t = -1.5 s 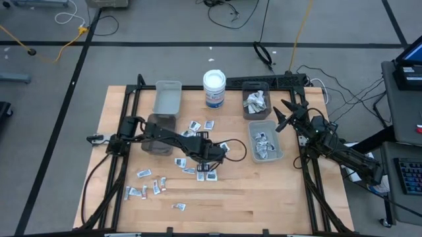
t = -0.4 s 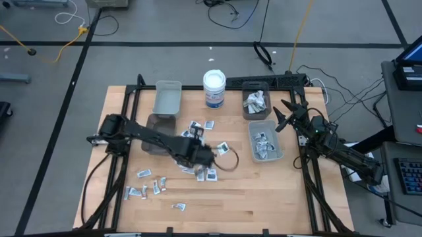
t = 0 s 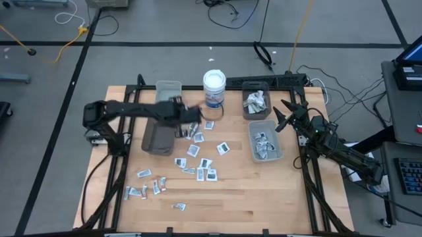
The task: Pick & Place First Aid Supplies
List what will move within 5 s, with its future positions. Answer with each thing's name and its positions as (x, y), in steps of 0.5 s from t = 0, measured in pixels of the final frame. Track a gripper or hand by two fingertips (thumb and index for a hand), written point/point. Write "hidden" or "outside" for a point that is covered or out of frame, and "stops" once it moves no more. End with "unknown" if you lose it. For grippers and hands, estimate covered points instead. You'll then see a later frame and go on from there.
robot's left gripper: (181, 115)/(181, 115) (172, 97)/(172, 97) (172, 101)/(172, 101) (170, 98)/(173, 102) (170, 97)/(175, 102) (181, 104)/(186, 107) (202, 115)/(206, 119) (209, 115)/(213, 120) (207, 121)/(210, 126) (207, 127)/(208, 130) (205, 131)/(205, 131)

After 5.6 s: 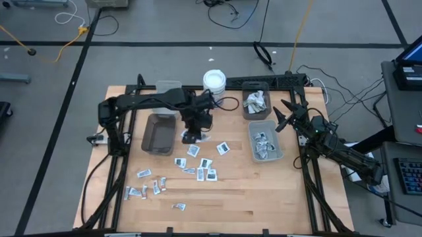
white first aid packet: (204, 136) (199, 128) (196, 122) hidden hidden hidden (169, 103) stops
human hand: outside outside outside outside (153, 231)/(145, 220) (155, 234)/(147, 224) (155, 235)/(147, 225) (162, 236)/(157, 229) outside outside outside
robot's left gripper: (200, 139)/(200, 139) (199, 141)/(199, 141) (189, 118)/(189, 118) (177, 101)/(177, 101) (166, 93)/(166, 93) (168, 103)/(168, 103) (165, 98)/(169, 101) (168, 98)/(174, 103) (180, 108)/(184, 114) (189, 139)/(191, 147) (198, 143)/(200, 151)

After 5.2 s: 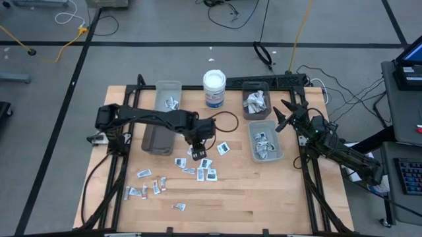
robot's left gripper: (200, 142)/(202, 150) (215, 142)/(216, 150) (216, 142)/(217, 150) (220, 144)/(221, 152) (220, 151)/(220, 151) (213, 139)/(213, 139) (207, 134)/(207, 134) (197, 114)/(197, 114) (179, 94)/(179, 94) (168, 91)/(168, 91) (168, 100)/(168, 100)

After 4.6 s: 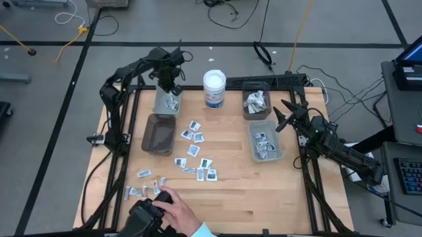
human hand: (164, 215)/(152, 203) (159, 220)/(147, 209) (155, 226)/(142, 214) (160, 232)/(150, 224) (182, 236)/(178, 235) outside outside outside outside outside outside
robot's left gripper: (167, 93)/(167, 93) (168, 100)/(169, 100) (164, 93)/(170, 97) (162, 92)/(169, 96) (176, 104)/(181, 110) (188, 133)/(190, 141) (191, 158)/(189, 168) (206, 167)/(205, 177) (211, 169)/(209, 178) (211, 170)/(209, 179) (212, 176)/(211, 178)

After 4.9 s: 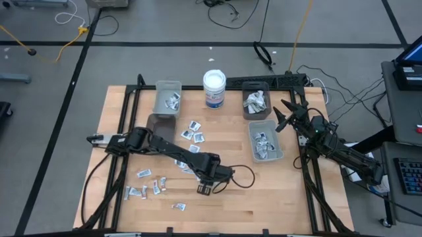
robot's left gripper: (212, 175)/(211, 179) (212, 173)/(212, 173) (207, 160)/(207, 160) (203, 144)/(203, 144) (194, 111)/(194, 111) (180, 96)/(180, 96) (166, 91)/(166, 91) (167, 96)/(167, 96) (165, 99)/(168, 100) (160, 95)/(166, 99) (157, 105)/(163, 110)

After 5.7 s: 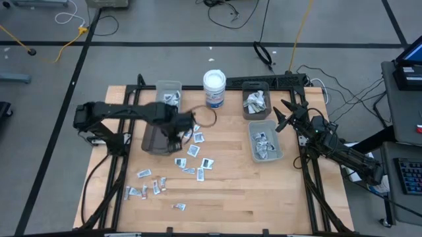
robot's left gripper: (174, 132)/(175, 140) (187, 148)/(187, 156) (200, 155)/(199, 164) (207, 158)/(206, 166) (208, 160)/(207, 169) (209, 164)/(209, 169) (209, 163)/(209, 163) (201, 149)/(201, 150) (192, 124)/(193, 125) (174, 102)/(175, 102) (164, 90)/(165, 90)

